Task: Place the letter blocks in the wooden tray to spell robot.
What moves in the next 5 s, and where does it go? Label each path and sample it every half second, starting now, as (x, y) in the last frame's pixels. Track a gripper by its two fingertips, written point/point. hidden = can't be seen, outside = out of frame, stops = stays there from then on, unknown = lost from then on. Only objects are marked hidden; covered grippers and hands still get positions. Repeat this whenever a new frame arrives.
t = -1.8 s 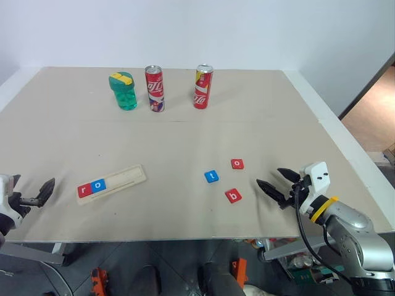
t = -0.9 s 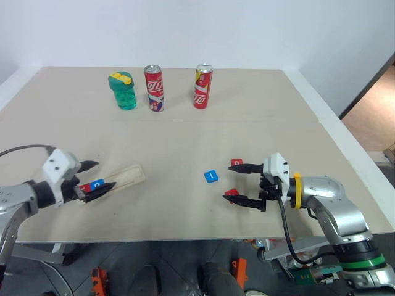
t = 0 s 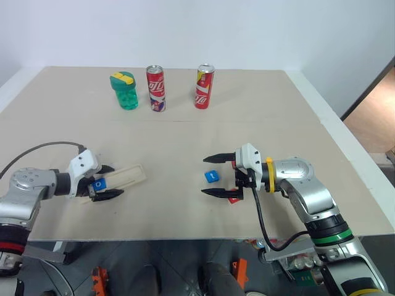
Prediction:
wooden tray: (112, 184) (112, 185) (163, 192) (180, 190) stops
red letter r block: (85, 191) (86, 191) (139, 190) (156, 185) stops
blue letter o block: (99, 184) (100, 185) (152, 189) (169, 186) stops
red letter b block: (233, 195) (233, 195) (233, 195) (233, 195) (233, 195) (233, 195) (234, 199) (231, 192) (203, 178) (185, 180) (183, 186)
left gripper: (115, 170)/(124, 191) (116, 172)/(123, 191) (170, 181)/(170, 203) (186, 177)/(185, 201) (188, 173)/(188, 200) (180, 172)/(187, 200) (171, 174)/(182, 203) (164, 173)/(176, 201) (149, 173)/(164, 198) (140, 175)/(158, 199) (142, 178)/(159, 202)
right gripper: (203, 160)/(201, 191) (204, 162)/(202, 192) (214, 159)/(211, 188) (227, 154)/(222, 181) (233, 174)/(236, 203) (228, 184)/(229, 205) (227, 190)/(225, 206) (227, 183)/(220, 195) (201, 170)/(192, 181) (183, 172)/(175, 183) (187, 173)/(178, 185)

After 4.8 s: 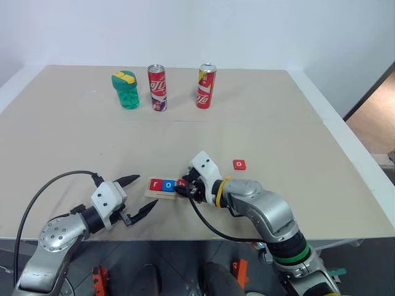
left gripper: (140, 176)/(158, 199) (145, 181)/(161, 207) (150, 185)/(164, 212) (155, 183)/(169, 210) (157, 182)/(172, 209) (155, 186)/(170, 213) (155, 188)/(171, 215) (155, 186)/(171, 212) (157, 184)/(172, 210) (164, 185)/(178, 214) (161, 190)/(174, 218)
right gripper: (182, 177)/(173, 188) (194, 168)/(184, 181) (203, 163)/(193, 177) (194, 176)/(189, 184) (186, 185)/(184, 188) (176, 181)/(175, 184) (187, 183)/(186, 186) (186, 181)/(184, 185) (194, 175)/(190, 183) (228, 155)/(221, 173) (231, 155)/(225, 172)

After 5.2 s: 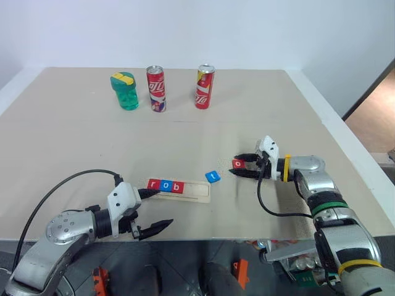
red letter o block: (238, 164) (230, 175) (230, 170) (210, 179) (191, 189) stops
left gripper: (160, 191)/(173, 220) (160, 187)/(173, 216) (159, 184)/(172, 212) (155, 182)/(171, 207) (151, 180)/(170, 202) (155, 182)/(173, 207) (160, 185)/(175, 213) (164, 188)/(178, 218) (163, 191)/(176, 220) stops
right gripper: (234, 157)/(228, 170) (235, 172)/(226, 179) (235, 168)/(226, 175) (214, 175)/(209, 185) (194, 181)/(191, 195) (196, 177)/(192, 192) (212, 164)/(203, 181) (220, 156)/(212, 178) (209, 163)/(210, 185) (207, 166)/(208, 185) (209, 166)/(208, 181)

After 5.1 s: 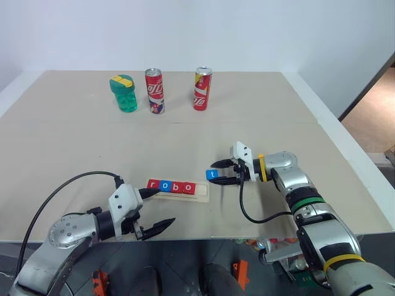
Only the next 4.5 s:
blue letter t block: (212, 175) (212, 171) (216, 167) (225, 164) (210, 182) (203, 191) stops
left gripper: (161, 190)/(175, 218) (162, 178)/(178, 203) (160, 172)/(177, 195) (159, 174)/(176, 196) (162, 177)/(179, 200) (163, 180)/(179, 204) (161, 181)/(178, 206) (160, 180)/(177, 205) stops
right gripper: (210, 166)/(208, 181) (210, 164)/(206, 176) (215, 162)/(209, 171) (226, 159)/(218, 167) (208, 176)/(204, 189) (200, 184)/(198, 197) (198, 182)/(195, 198) (199, 188)/(197, 199) (201, 194)/(199, 200) (202, 196)/(201, 199)

